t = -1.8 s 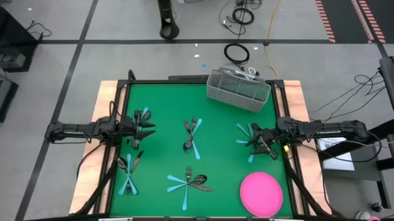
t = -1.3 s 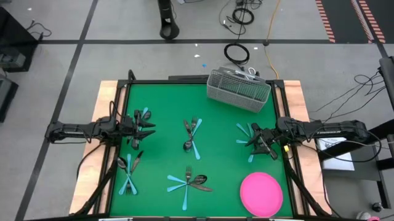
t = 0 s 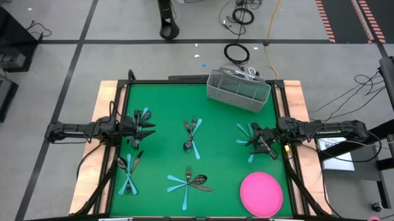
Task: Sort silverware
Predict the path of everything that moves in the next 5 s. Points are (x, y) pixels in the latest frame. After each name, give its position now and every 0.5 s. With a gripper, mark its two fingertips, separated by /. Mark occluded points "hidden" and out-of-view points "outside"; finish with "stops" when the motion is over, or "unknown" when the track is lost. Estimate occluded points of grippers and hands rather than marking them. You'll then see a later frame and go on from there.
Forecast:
blue-handled fork: (250, 136) (250, 136) (250, 136) (250, 136) (250, 136) (250, 136) (250, 136) hidden hidden hidden (247, 126)
robot's left gripper: (156, 127)/(155, 132) (154, 124)/(153, 129) (150, 119)/(149, 124) (147, 121)/(145, 127) (144, 119)/(143, 125) (165, 119)/(166, 124) (171, 117)/(172, 122) stops
robot's right gripper: (250, 154)/(245, 147) (248, 148)/(244, 140) (242, 128)/(242, 121) (237, 124)/(240, 117) (238, 131)/(241, 124) (239, 132)/(243, 126) (243, 135)/(247, 129) (244, 136)/(248, 131) (245, 139)/(249, 134) (246, 138)/(246, 137) (242, 132)/(242, 132)

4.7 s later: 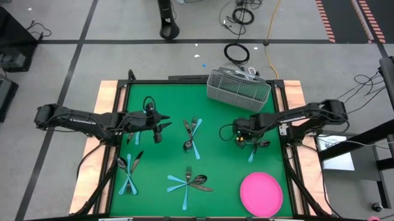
blue-handled fork: hidden (247, 126) (239, 102) hidden hidden hidden hidden hidden (238, 90) stops
robot's left gripper: (170, 118)/(172, 123) (170, 117)/(171, 123) (170, 117)/(171, 123) (170, 117)/(172, 123) (170, 117)/(171, 123) (170, 117)/(171, 123) (170, 117)/(171, 123) (170, 117)/(171, 123) (170, 118)/(172, 123) (170, 121)/(171, 127) (166, 128)/(167, 133)
robot's right gripper: (243, 136)/(243, 136) (243, 124)/(243, 124) (240, 96)/(240, 96) (240, 72)/(240, 72) (235, 77)/(235, 77) (235, 79)/(234, 79) (234, 81)/(231, 80) (229, 80)/(225, 78) (209, 105)/(210, 100) (196, 124)/(197, 119) (195, 130)/(197, 126)

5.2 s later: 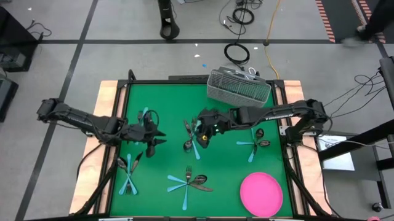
blue-handled fork: (187, 188) (187, 188) (187, 188) (187, 188) (187, 188) (187, 188) (187, 188) (189, 187) (191, 188) (190, 185) (193, 160)
robot's left gripper: (166, 136)/(166, 142) (164, 144)/(164, 150) (161, 152)/(160, 158) (159, 156)/(158, 162) stops
robot's right gripper: (194, 135)/(196, 131) (186, 155)/(189, 152) (174, 173)/(176, 170) (178, 186)/(181, 183) (182, 189)/(185, 187) (183, 188)/(186, 187) (185, 189)/(188, 188) (188, 190)/(192, 189) (192, 191)/(193, 191) (192, 188)/(193, 188) (198, 156)/(198, 156)

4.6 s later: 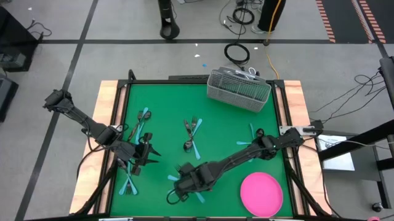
blue-handled fork: (190, 184) (193, 155) (208, 126) (223, 97) (231, 81) (231, 84) (231, 87) (232, 89) stops
robot's left gripper: (161, 156)/(159, 162) (161, 155)/(160, 161) (168, 141)/(167, 147) (170, 129)/(171, 135) (170, 124)/(171, 129) (171, 122)/(172, 128) (171, 122)/(172, 128) (171, 122)/(172, 128) (169, 122)/(170, 128) (160, 115)/(161, 121) (157, 110)/(159, 115)
robot's right gripper: (191, 185)/(191, 185) (202, 145)/(202, 145) (225, 99)/(225, 99) (228, 78)/(228, 78) (224, 77)/(224, 77) (225, 82)/(225, 82) (225, 85)/(227, 84) (225, 84)/(228, 81) (212, 95)/(214, 91) (201, 114)/(201, 110) (194, 123)/(192, 119)

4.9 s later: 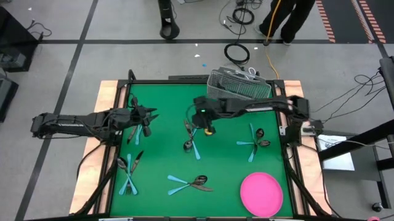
robot's right gripper: (195, 122)/(194, 118) (193, 128)/(191, 125) (191, 131)/(189, 127) (193, 132)/(191, 129) (193, 132)/(191, 129) (192, 137)/(189, 134) (191, 135)/(188, 133) (192, 133)/(190, 132) (195, 132)/(193, 131) (198, 133)/(196, 132) (197, 130)/(197, 130)

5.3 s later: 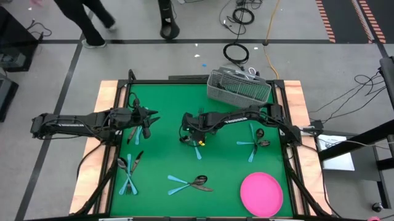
blue-handled fork: (195, 125) (194, 112) (199, 94) (221, 70) (233, 63) (235, 68) (229, 77) hidden hidden hidden hidden
robot's right gripper: (196, 123)/(196, 123) (194, 109)/(194, 109) (197, 94)/(197, 94) (220, 72)/(220, 72) (234, 64)/(234, 64) (235, 71)/(235, 71) (229, 78)/(229, 78) (227, 84)/(225, 83) (226, 83)/(223, 81) (226, 79)/(223, 77) (207, 103)/(205, 99)

